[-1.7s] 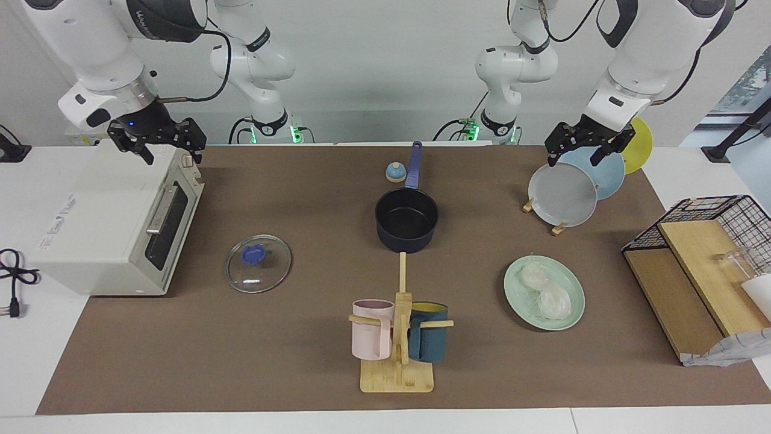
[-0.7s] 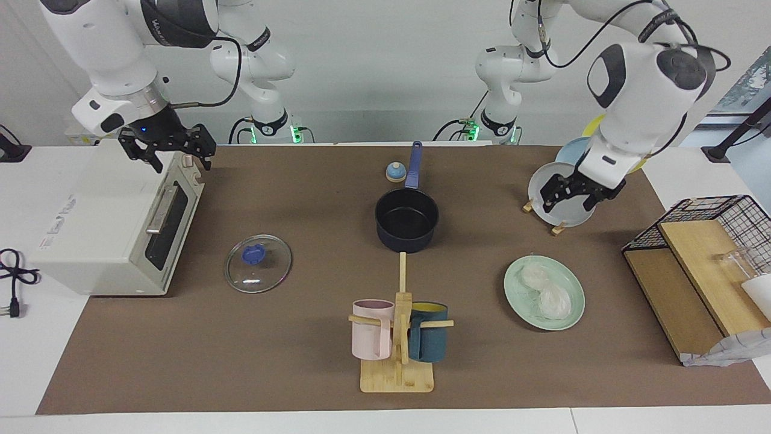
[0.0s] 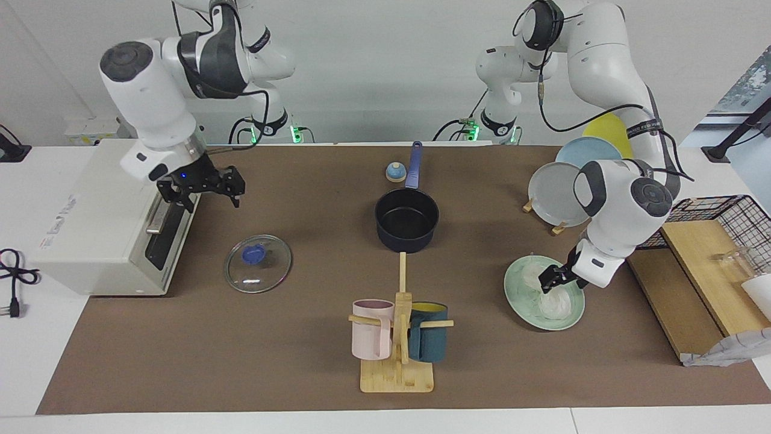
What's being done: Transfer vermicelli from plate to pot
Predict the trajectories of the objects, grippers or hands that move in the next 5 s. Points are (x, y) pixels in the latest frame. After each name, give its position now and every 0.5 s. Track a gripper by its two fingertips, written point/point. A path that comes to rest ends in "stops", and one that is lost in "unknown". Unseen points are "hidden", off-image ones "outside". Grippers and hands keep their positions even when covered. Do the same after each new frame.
white vermicelli bundle: (545, 291) (545, 291) (546, 291) (530, 237) (474, 189) (410, 187) (407, 209) (407, 217) stops
glass lid with blue knob: (258, 263) (258, 263) (258, 263) (258, 263) (258, 263) (258, 263) (258, 263) (262, 262) (271, 258) (290, 249) (341, 228)
robot's left gripper: (546, 296)/(578, 290) (546, 300)/(573, 295) (552, 299)/(560, 298) (551, 249)/(557, 248) (469, 172)/(477, 171) (411, 190)/(417, 189) (409, 215)/(415, 214) (408, 228)/(414, 227) (405, 223)/(423, 221) (463, 165)/(499, 160) (513, 156)/(552, 151)
robot's right gripper: (210, 232)/(250, 227) (227, 251)/(264, 245) (235, 260)/(270, 253) (238, 259)/(272, 251) (239, 259)/(268, 251) (242, 259)/(265, 252) (243, 259)/(266, 252) (245, 257)/(268, 250) (258, 251)/(282, 244) (276, 240)/(301, 235) (336, 217)/(361, 215)

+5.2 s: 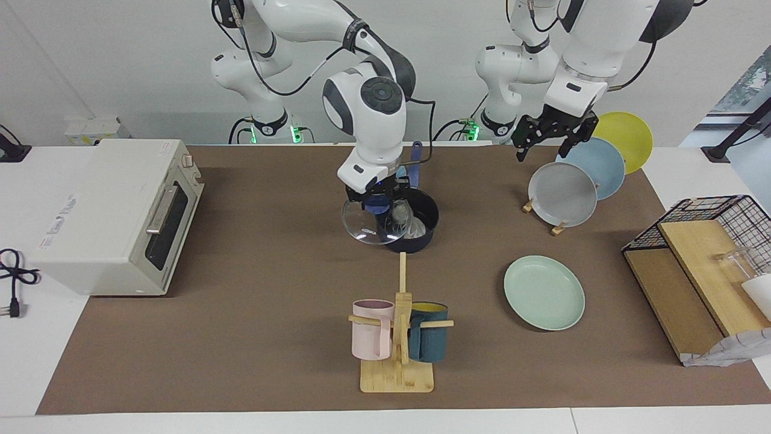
glass lid with blue knob: (376, 216) (404, 213) stops
robot's left gripper: (521, 158)/(560, 154) (538, 163)/(577, 160) (533, 163)/(572, 160) (526, 160)/(565, 158) (526, 160)/(565, 158) (526, 159)/(565, 158) (527, 161)/(566, 160) (529, 161)/(568, 160) (530, 161)/(569, 159) (537, 162)/(576, 159) (537, 162)/(576, 159)
robot's right gripper: (361, 208)/(386, 207) (391, 200)/(414, 201) (395, 203)/(418, 204) (396, 203)/(419, 204) (396, 203)/(418, 204) (395, 204)/(417, 205) (388, 205)/(421, 207) (320, 207)/(359, 208) (198, 157)/(244, 155) (178, 162)/(223, 158) (166, 156)/(211, 154)

